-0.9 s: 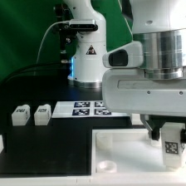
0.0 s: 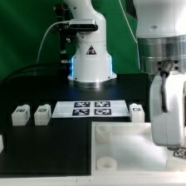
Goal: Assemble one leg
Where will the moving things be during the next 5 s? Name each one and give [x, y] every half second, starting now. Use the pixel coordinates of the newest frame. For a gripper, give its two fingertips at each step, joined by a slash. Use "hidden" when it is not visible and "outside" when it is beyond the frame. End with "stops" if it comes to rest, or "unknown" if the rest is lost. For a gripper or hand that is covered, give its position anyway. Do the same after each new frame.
white square tabletop: [136, 147] [135, 151] [135, 151] [135, 151] [135, 151] [136, 149] [136, 150] stops
gripper: [177, 136]/[174, 146] [170, 129]/[180, 148] [160, 130]/outside [155, 141]/outside [166, 140]/[184, 143] [178, 139]/outside [184, 139]/[182, 148] [182, 136]/[184, 154] [172, 136]/outside [154, 141]/outside [163, 142]/outside

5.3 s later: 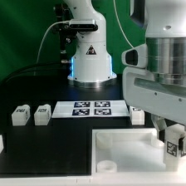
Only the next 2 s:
white table leg with markers: [176, 148] [175, 148] [173, 148] [171, 147] [169, 146]
white square tabletop: [136, 151] [135, 149] [133, 148] [132, 149] [131, 150]
gripper: [167, 142]/[183, 148] [172, 141]/[173, 149] [169, 140]/[164, 148] [177, 128]/[167, 145] outside/[177, 133]

